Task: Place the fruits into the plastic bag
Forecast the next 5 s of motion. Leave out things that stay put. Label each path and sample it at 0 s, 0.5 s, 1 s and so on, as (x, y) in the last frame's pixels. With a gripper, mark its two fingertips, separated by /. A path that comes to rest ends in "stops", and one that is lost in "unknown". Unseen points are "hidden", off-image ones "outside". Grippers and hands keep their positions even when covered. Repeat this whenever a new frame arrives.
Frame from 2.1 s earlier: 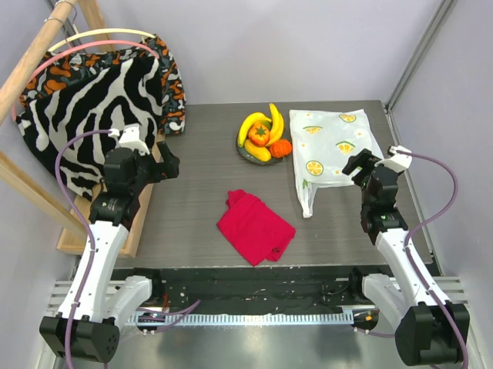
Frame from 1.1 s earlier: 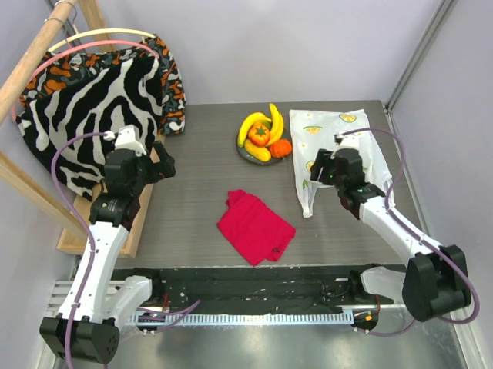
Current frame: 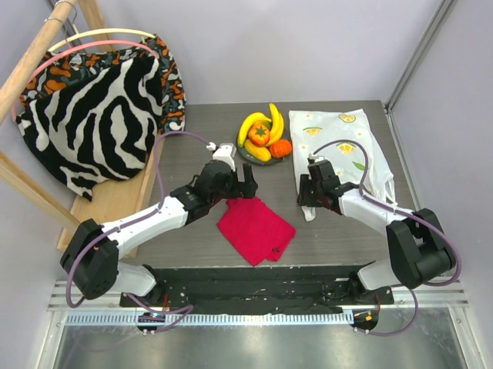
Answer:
white lemon-print plastic bag: (337, 155) (335, 154) (333, 158) (332, 162) (331, 166) (327, 173) (325, 178) (324, 178) (322, 179) (318, 181) (313, 184)
robot's left gripper: (231, 183)/(256, 184) (252, 190)/(274, 197) (267, 194)/(286, 204) (282, 187)/(298, 196) (283, 183)/(283, 183) (273, 175)/(273, 175) (266, 172)/(267, 172) (264, 171)/(264, 172) (263, 169)/(263, 169) (258, 164)/(259, 164) (233, 145)/(258, 150)
robot's right gripper: (299, 201)/(308, 201) (293, 194)/(294, 194) (282, 176)/(283, 176) (282, 173)/(283, 173) (298, 162)/(311, 171) (292, 186)/(311, 184) (296, 187)/(314, 184) (285, 181)/(302, 178) (283, 179)/(299, 177) (301, 185)/(303, 185) (318, 148)/(319, 148)

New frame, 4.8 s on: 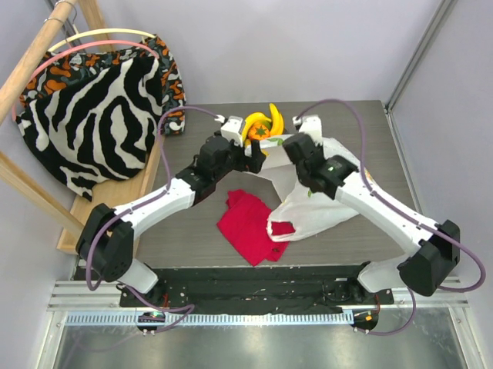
white lemon-print plastic bag: (313, 184) (312, 183) (311, 183) (298, 176) (285, 169) (244, 160) (217, 170) (191, 176) (180, 169) (181, 171) (174, 171)
orange persimmon with green leaves: (259, 134) (259, 134) (259, 134) (259, 133) (259, 132) hidden hidden (210, 183) (216, 194) stops
robot's left gripper: (241, 149)/(265, 155) (222, 142)/(244, 149) (241, 175)/(256, 179) (245, 179)/(260, 183) (264, 182)/(264, 182) (215, 145)/(216, 146) (189, 160)/(190, 160) (164, 153)/(165, 153) (137, 149)/(137, 149) (137, 152)/(137, 152) (138, 153)/(138, 153)
robot's right gripper: (311, 162)/(311, 162) (319, 154)/(319, 154) (314, 152)/(314, 152) (310, 148)/(310, 148) (305, 143)/(305, 143) (270, 143)/(270, 143) (245, 152)/(245, 152) (235, 155)/(252, 154) (258, 173)/(277, 172) (228, 198)/(247, 188) (214, 194)/(232, 183)

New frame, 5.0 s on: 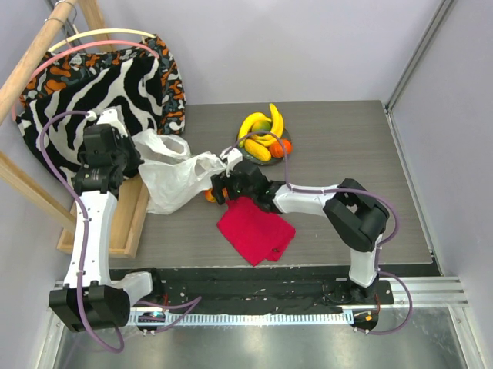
white lemon-print plastic bag: (174, 171) (171, 171) (173, 171) (179, 171) (189, 172) (195, 172) (197, 171) (200, 171) (197, 181) stops
orange persimmon with green leaves: (214, 193) (215, 193) (222, 195) (242, 195) (267, 175) (246, 154) (225, 151) (205, 152) (209, 172) (211, 176) (208, 180)
robot's left gripper: (138, 153)/(138, 153) (140, 155)/(140, 155) (141, 155)/(141, 155) (144, 156)/(144, 156) (152, 156)/(153, 156) (162, 155)/(162, 155) (169, 155)/(170, 155) (179, 156)/(179, 156) stops
robot's right gripper: (213, 193)/(230, 182) (206, 192)/(223, 181) (208, 190)/(222, 182) (238, 194)/(254, 187) (261, 174)/(279, 169) (220, 162)/(234, 149) (192, 156)/(205, 142) (198, 152)/(212, 142) (194, 175)/(207, 167) (197, 182)/(212, 174) (199, 187)/(217, 177)

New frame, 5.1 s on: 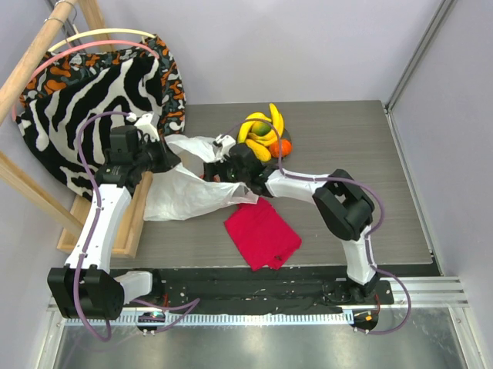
small ribbed orange pumpkin: (280, 148) (280, 148) (280, 148) hidden hidden (280, 148) (280, 148) (280, 148) (280, 149) (281, 149) (295, 153)
robot's right gripper: (201, 185)/(219, 175) (211, 185)/(229, 174) (230, 174)/(251, 163) (273, 150)/(297, 151) (281, 151)/(303, 158) (278, 144)/(296, 155) (276, 144)/(290, 157) (277, 143)/(289, 157) (278, 141)/(288, 154) (280, 143)/(287, 154) (296, 150)/(302, 161)

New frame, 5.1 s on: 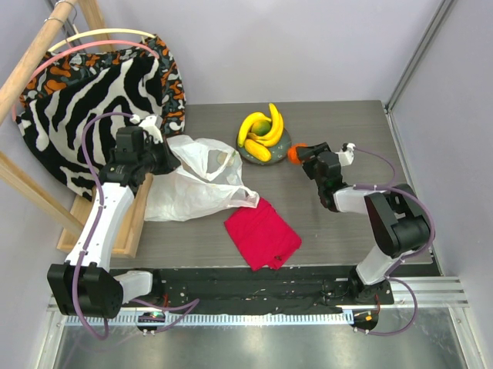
small ribbed orange pumpkin: (298, 154) (262, 155) (240, 171) (220, 178) (210, 179) (210, 180) stops
robot's right gripper: (298, 149)/(305, 159) (262, 151)/(272, 154) (237, 173)/(247, 172) (215, 178)/(225, 176) (203, 189)/(214, 187) (201, 190)/(217, 186) (214, 189)/(233, 182) (245, 180)/(269, 175) (251, 194)/(272, 185) (245, 200)/(264, 188) (258, 151)/(276, 147)

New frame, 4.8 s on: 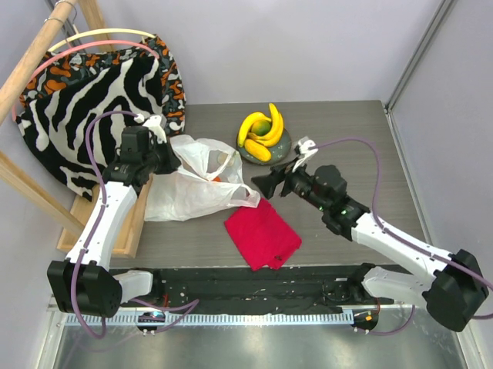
white lemon-print plastic bag: (197, 181) (197, 181) (198, 180) (199, 180) (195, 134) (186, 147) (186, 157) (187, 160) (190, 161) stops
small ribbed orange pumpkin: (211, 183) (211, 183) (210, 182) (210, 182) (190, 150) (203, 195) (206, 204) stops
robot's left gripper: (179, 161)/(180, 161) (178, 162)/(178, 162) (178, 162)/(179, 162) (183, 162)/(183, 162) (160, 128)/(161, 128) (158, 144)/(158, 144) (159, 152)/(159, 152) (159, 159)/(160, 159) (161, 160)/(162, 160) (164, 161)/(164, 161) (165, 162)/(165, 162)
robot's right gripper: (253, 177)/(272, 167) (243, 162)/(259, 160) (232, 182)/(245, 181) (234, 177)/(234, 177) (216, 118)/(217, 118) (205, 129)/(206, 129) (200, 140)/(201, 140) (205, 146)/(221, 141) (232, 130)/(252, 121) (253, 148)/(272, 140) (259, 160)/(276, 153)

